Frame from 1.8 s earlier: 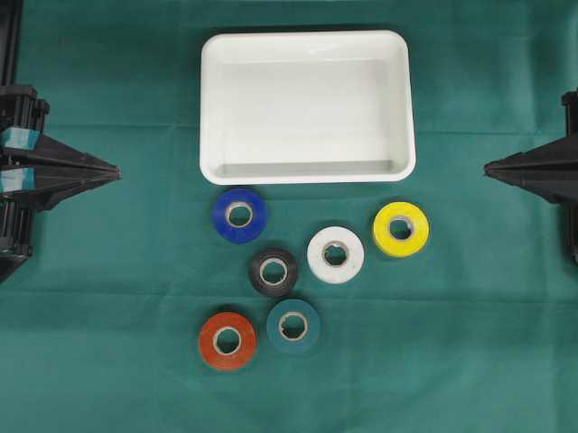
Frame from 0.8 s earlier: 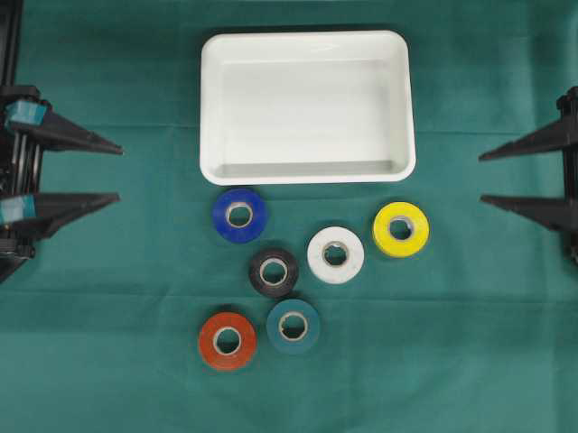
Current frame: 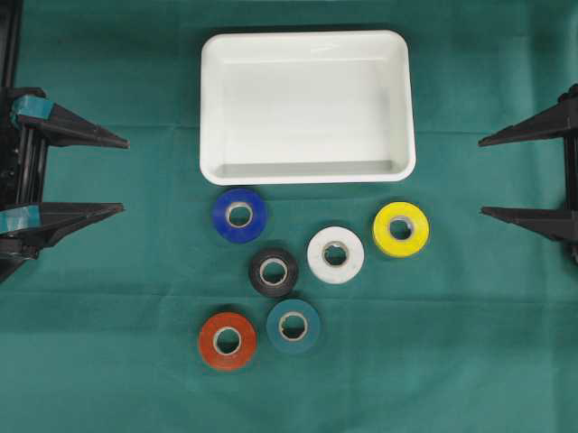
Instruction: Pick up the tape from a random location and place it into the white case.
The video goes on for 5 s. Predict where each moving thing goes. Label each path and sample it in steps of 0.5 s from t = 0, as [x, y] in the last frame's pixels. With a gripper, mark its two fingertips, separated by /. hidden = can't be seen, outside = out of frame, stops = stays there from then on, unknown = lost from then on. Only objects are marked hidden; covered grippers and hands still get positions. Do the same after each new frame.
left gripper: [130, 144]/[125, 207] [134, 178]/[122, 240] [149, 203]/[134, 265] [212, 197]/[203, 258] [257, 184]/[250, 244] [270, 183]/[265, 242] [275, 190]/[271, 251] [278, 192]/[272, 254] [280, 193]/[274, 258] [283, 199]/[276, 263] [285, 207]/[278, 270]
right gripper: [478, 143]/[480, 210] [477, 143]/[479, 211] [476, 144]/[478, 211] [471, 146]/[473, 213] [468, 147]/[471, 214] [467, 148]/[469, 214] [466, 149]/[469, 215] [466, 150]/[469, 216] stops

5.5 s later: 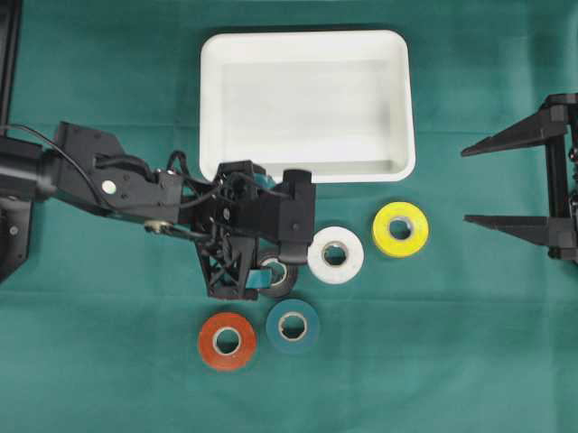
black tape roll: [273, 272] [273, 272] [273, 272] [271, 273] [269, 273] [266, 271] [259, 264] [248, 254] [243, 250] [243, 250] [244, 239]
left gripper: [288, 215]/[281, 277] [287, 227]/[279, 285] [285, 232]/[278, 284] [281, 245]/[277, 269] [279, 250]/[276, 264] [276, 247]/[272, 262] [268, 236]/[264, 252] [256, 222]/[251, 240] [251, 217]/[247, 235] [251, 217]/[247, 235] [251, 206]/[247, 224]

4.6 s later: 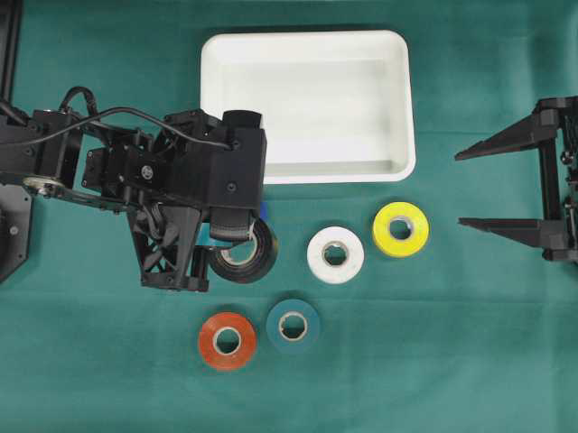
black tape roll: [243, 250] [244, 236] [235, 164] [225, 91] [255, 59] [293, 59] [309, 60] [309, 60] [308, 61] [309, 70] [306, 88]
left gripper: [251, 217]/[247, 235] [251, 204]/[247, 222] [236, 132]/[237, 150] [220, 61]/[227, 79] [248, 30]/[256, 48] [288, 29]/[295, 47] [304, 30]/[312, 47] [304, 31]/[311, 48] [304, 32]/[311, 49] [305, 42]/[311, 57] [304, 64]/[310, 78]

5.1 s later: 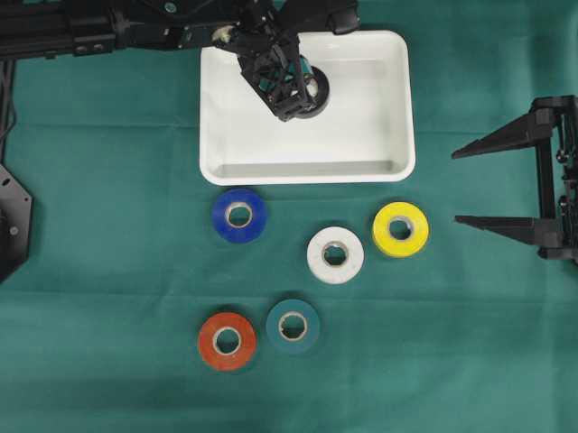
black tape roll: [304, 92] [301, 102] [300, 108] [300, 113] [300, 113] [300, 113] hidden hidden hidden [300, 113] [300, 113]
left gripper: [303, 69]/[309, 82] [300, 81]/[305, 93] [300, 85]/[306, 102] [301, 87]/[308, 111] [303, 58]/[312, 87] [294, 53]/[304, 84] [306, 145]/[310, 177] [248, 133]/[252, 175] [190, 120]/[194, 171] [142, 110]/[146, 169] [142, 112]/[146, 170]

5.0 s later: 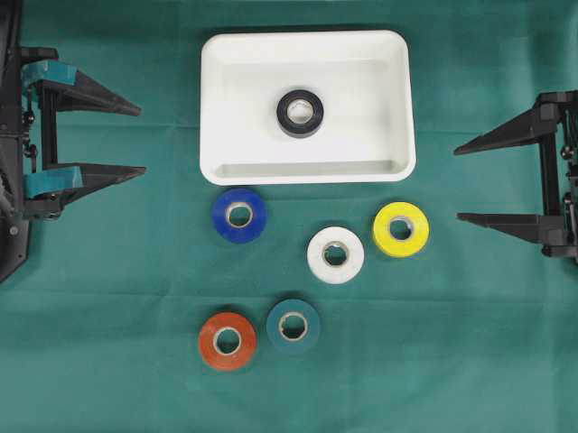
right gripper: [453, 152]/[456, 216] [453, 174]/[461, 237] [447, 179]/[455, 242] [422, 183]/[430, 246] [413, 194]/[422, 253] [413, 196]/[421, 254] [414, 199]/[421, 255] [414, 201]/[420, 256] [412, 202]/[419, 257] [403, 207]/[407, 264] [397, 211]/[402, 268]

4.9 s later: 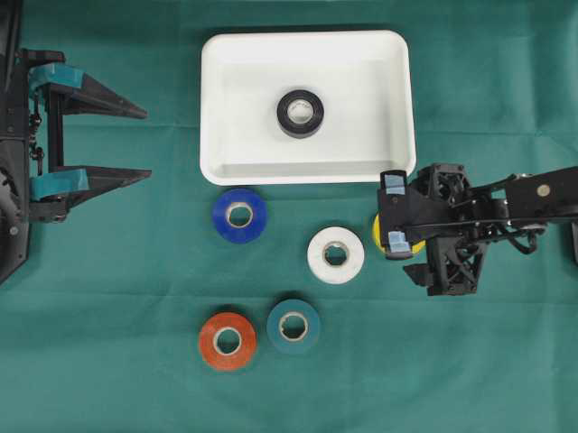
yellow tape roll: [400, 229] [400, 229] [400, 225] [400, 223] [402, 219] [408, 206] [423, 185] [428, 175] [428, 172] [428, 170] [427, 160]
right gripper: [398, 211]/[403, 269] [393, 208]/[396, 267] [395, 202]/[398, 257] [396, 198]/[398, 251] [397, 192]/[400, 247] [401, 178]/[404, 237] [415, 152]/[419, 220] [420, 141]/[423, 212] [421, 138]/[424, 209] [421, 135]/[424, 207] [420, 125]/[423, 197]

